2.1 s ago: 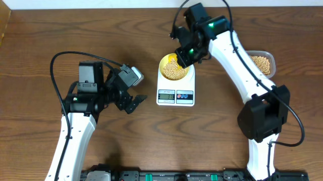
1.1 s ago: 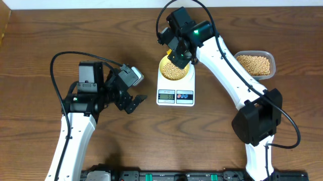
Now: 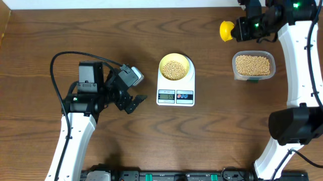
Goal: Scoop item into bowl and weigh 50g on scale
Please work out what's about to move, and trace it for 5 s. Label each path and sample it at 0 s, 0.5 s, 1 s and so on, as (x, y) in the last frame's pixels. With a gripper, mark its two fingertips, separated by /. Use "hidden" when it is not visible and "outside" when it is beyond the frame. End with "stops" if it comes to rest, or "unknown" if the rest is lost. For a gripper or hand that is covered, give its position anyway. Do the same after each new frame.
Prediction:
yellow measuring scoop: (233, 31) (207, 36) (183, 51) (177, 58) (177, 61) (178, 62) (176, 64) (175, 64) (177, 63) (180, 61) (196, 50)
robot's right gripper: (232, 34)/(232, 34) (204, 37)/(204, 37) (181, 53)/(181, 53) (180, 61)/(180, 61) (180, 65)/(180, 65) (181, 66)/(181, 66) (178, 68)/(178, 68) (175, 71)/(175, 71) (173, 73)/(173, 73) (182, 63)/(182, 63) (198, 51)/(198, 51)

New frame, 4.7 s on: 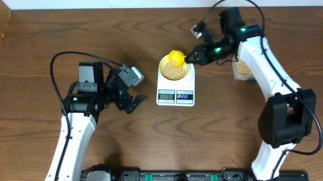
yellow measuring scoop: (183, 59) (203, 46) (254, 48) (276, 57) (264, 58) (240, 45) (204, 42) (177, 56) (175, 62) stops
robot's right gripper: (186, 59)/(186, 59) (208, 48)/(208, 48) (259, 52)/(259, 52) (275, 59)/(275, 59) (266, 59)/(266, 59) (259, 53)/(259, 53) (198, 42)/(198, 42) (177, 59)/(177, 59) (177, 66)/(177, 66) (179, 66)/(179, 66) (177, 68)/(177, 68)

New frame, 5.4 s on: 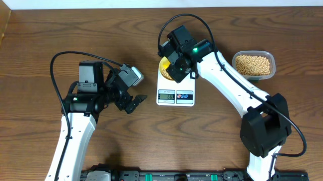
yellow measuring scoop: (172, 67) (173, 68) (177, 61) (185, 53) (192, 49) (198, 46) (236, 40) (275, 46) (279, 53) (267, 54) (261, 52)
robot's right gripper: (174, 72)/(174, 72) (174, 72)/(174, 72) (178, 64)/(178, 64) (191, 53)/(191, 53) (195, 51)/(195, 51) (198, 49)/(198, 49) (239, 40)/(239, 40) (289, 51)/(289, 51) (276, 53)/(276, 53) (266, 55)/(266, 55) (264, 53)/(264, 53)

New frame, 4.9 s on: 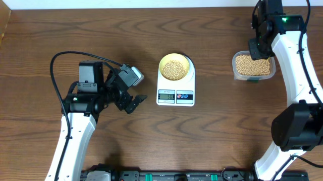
yellow measuring scoop: (259, 52) (266, 52) (278, 54) (276, 59) (274, 64) (272, 69) stops
robot's right gripper: (264, 53)/(264, 53) (265, 53)/(265, 53) (277, 56)/(277, 56) (271, 66)/(272, 67) (284, 66)/(289, 73) (292, 59)/(307, 73) (308, 42)/outside (282, 40)/(300, 55) (250, 31)/(271, 43) (283, 19)/(315, 31) (279, 40)/(316, 44)

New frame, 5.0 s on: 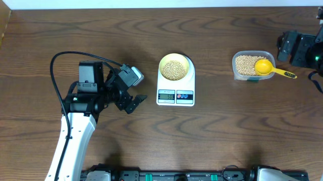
robot's right gripper: (279, 40)/(316, 44) (266, 43)/(301, 42) (258, 77)/(292, 75) (244, 95)/(276, 91) (242, 99)/(273, 96) (242, 101)/(272, 100) stops

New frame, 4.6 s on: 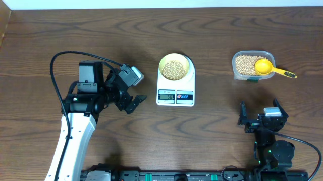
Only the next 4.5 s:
robot's left gripper: (130, 77)/(145, 96) (130, 77)/(145, 96) (129, 75)/(145, 96) (102, 77)/(130, 87) (91, 93)/(120, 96) (88, 98)/(116, 98) (91, 102)/(117, 101) stops

